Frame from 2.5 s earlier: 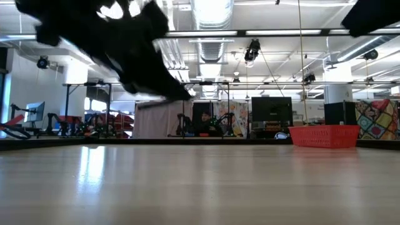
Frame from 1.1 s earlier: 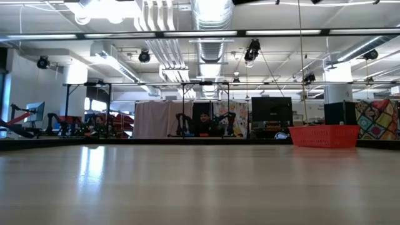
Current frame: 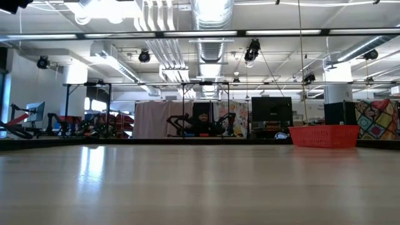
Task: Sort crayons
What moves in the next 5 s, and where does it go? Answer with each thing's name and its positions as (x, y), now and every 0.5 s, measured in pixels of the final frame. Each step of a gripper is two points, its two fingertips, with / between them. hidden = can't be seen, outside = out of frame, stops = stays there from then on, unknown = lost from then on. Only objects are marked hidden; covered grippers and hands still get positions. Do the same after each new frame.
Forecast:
dark crayon: hidden hidden hidden hidden (310, 79) (327, 95) hidden hidden hidden hidden hidden
robot's left gripper: outside outside outside outside (124, 35)/(124, 28) (125, 35)/(124, 28) (106, 76)/(105, 73) outside outside outside outside
robot's right gripper: outside outside outside (214, 16)/(214, 16) (307, 75)/(307, 75) (325, 95)/(327, 94) (313, 101)/(317, 98) (267, 78)/(271, 78) (270, 71)/(273, 71) stops

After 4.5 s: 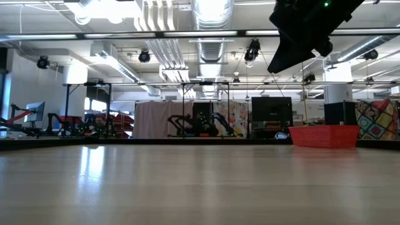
robot's left gripper: outside outside outside (122, 44)/(124, 43) (146, 34)/(146, 30) (147, 44)/(147, 41) (124, 45)/(124, 41) (115, 43)/(114, 40) (103, 45)/(101, 42) (105, 56)/(104, 53) (106, 63)/(105, 61)
robot's right gripper: (270, 71)/(273, 71) (270, 72)/(273, 72) (239, 39)/(241, 43) (235, 22)/(235, 23) (250, 22)/(250, 22) (280, 5)/(280, 5) (304, 10)/(304, 10) (311, 33)/(311, 33) (322, 48)/(322, 48) (322, 49)/(322, 49) (318, 69)/(318, 69)

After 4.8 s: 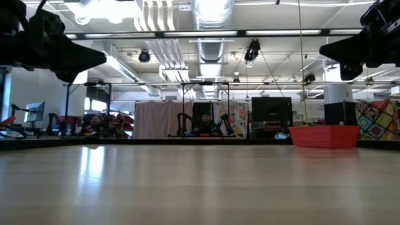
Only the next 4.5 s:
robot's left gripper: (105, 60)/(104, 58) (107, 69)/(106, 67) (107, 72)/(106, 69) (107, 70)/(106, 67) (108, 74)/(107, 71) stops
robot's right gripper: (318, 61)/(318, 61) (317, 84)/(317, 84) (323, 27)/(323, 27) (329, 14)/(329, 14) (329, 16)/(329, 16) (329, 23)/(329, 23) stops

